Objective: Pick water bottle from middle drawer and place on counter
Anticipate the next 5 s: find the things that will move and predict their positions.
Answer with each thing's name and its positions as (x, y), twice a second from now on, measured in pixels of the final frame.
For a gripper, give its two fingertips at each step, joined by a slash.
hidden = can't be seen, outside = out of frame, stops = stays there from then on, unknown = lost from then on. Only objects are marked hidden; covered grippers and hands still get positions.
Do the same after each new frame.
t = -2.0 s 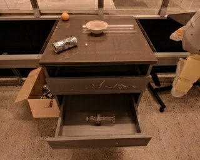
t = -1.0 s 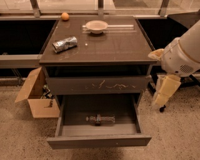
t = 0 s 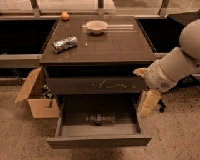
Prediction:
robot gripper with yellow fingers: (134, 72)/(142, 116) (126, 84)/(134, 125) (119, 96)/(127, 133) (114, 101)/(120, 136) (110, 100)/(117, 133) (105, 100)/(111, 130) (99, 103)/(103, 130) (99, 103)/(103, 131) (99, 105)/(103, 132) (100, 104)/(104, 131) (99, 105)/(103, 130)

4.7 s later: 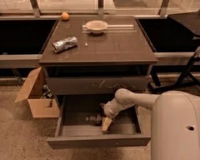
clear plastic water bottle: (101, 119) (101, 119) (101, 120) (100, 120) (99, 121) (100, 119) (102, 116) (103, 115) (109, 111) (116, 106) (123, 99)
robot gripper with yellow fingers: (100, 104)/(104, 131) (99, 106)/(102, 130) (97, 110)/(100, 126) (96, 114)/(97, 123) (95, 115)/(96, 124) (96, 112)/(96, 123) (97, 109)/(97, 120) (98, 108)/(98, 119) (103, 103)/(104, 116) (110, 97)/(111, 111) (116, 91)/(118, 105)

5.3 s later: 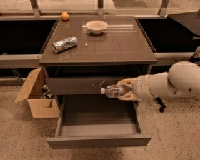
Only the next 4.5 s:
clear plastic water bottle: (127, 93) (131, 73) (132, 53) (131, 51) (131, 48) (127, 43) (124, 37) (123, 36) (122, 37) (126, 40)
robot gripper with yellow fingers: (117, 84)/(119, 98) (121, 64)/(123, 80) (122, 45)/(125, 61) (122, 42)/(125, 58) (122, 39)/(125, 55) (121, 34)/(122, 49) (120, 27)/(119, 42) (119, 26)/(118, 40) (119, 28)/(117, 41) (120, 23)/(119, 46)

